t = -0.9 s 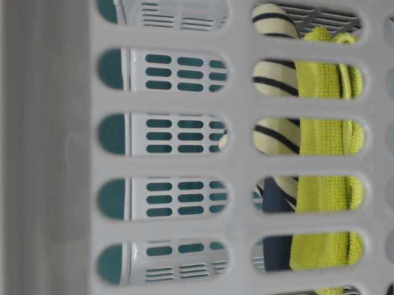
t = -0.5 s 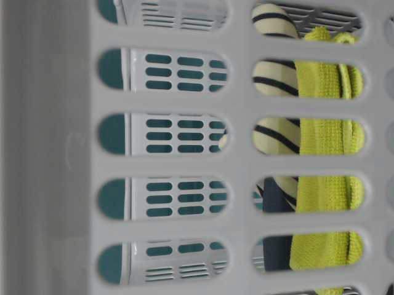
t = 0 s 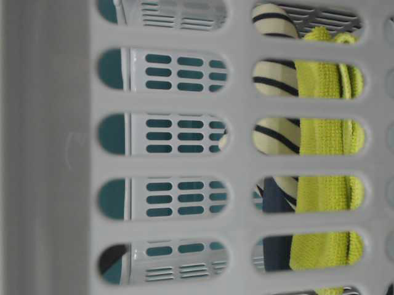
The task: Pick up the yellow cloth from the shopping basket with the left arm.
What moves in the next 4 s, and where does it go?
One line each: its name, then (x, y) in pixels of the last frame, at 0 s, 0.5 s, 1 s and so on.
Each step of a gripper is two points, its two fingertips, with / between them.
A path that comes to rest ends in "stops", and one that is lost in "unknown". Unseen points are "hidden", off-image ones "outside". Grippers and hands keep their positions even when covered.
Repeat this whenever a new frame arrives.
yellow knitted cloth: (329, 165) (330, 165) (331, 168) (286, 170) (126, 165) hidden hidden hidden hidden
robot gripper: (126, 229)/(130, 245) (250, 148)/(249, 178) (352, 150)/(348, 171) (332, 151)/(332, 172) outside outside outside outside outside

